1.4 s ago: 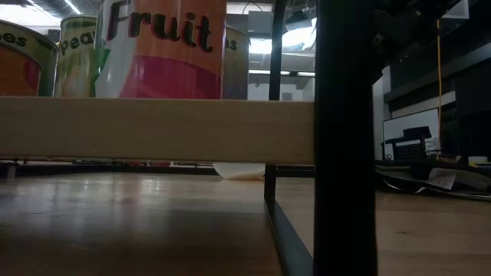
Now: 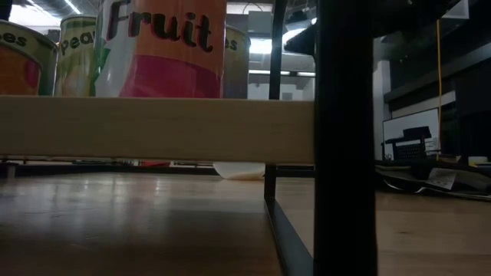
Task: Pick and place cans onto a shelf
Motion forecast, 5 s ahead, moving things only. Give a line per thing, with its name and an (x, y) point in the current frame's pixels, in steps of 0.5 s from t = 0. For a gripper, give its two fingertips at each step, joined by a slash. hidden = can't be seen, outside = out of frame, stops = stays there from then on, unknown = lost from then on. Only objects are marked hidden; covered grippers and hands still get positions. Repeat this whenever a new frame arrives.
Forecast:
robot's left gripper: outside outside outside outside outside outside outside (116, 23)/(110, 18) (121, 55)/(116, 53) (121, 58)/(116, 57) (121, 59)/(116, 57)
robot's right gripper: (286, 53)/(284, 57) outside/(275, 2) outside outside (390, 33)/(384, 38) (394, 52)/(388, 57) (391, 66)/(385, 71) (390, 67)/(384, 71) (390, 69)/(384, 73) (390, 70)/(385, 74) (388, 86)/(382, 89)

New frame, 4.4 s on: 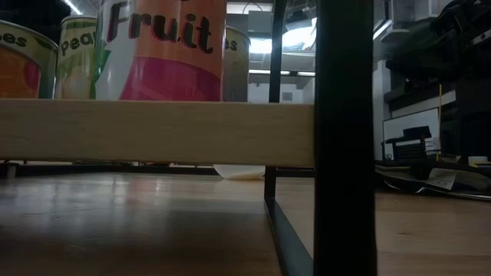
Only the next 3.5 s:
robot's right gripper: (390, 69)/(384, 73) (388, 86)/(382, 89) (387, 86)/(382, 89) (387, 86)/(382, 89) (387, 86)/(382, 89) (391, 70)/(385, 74) stops

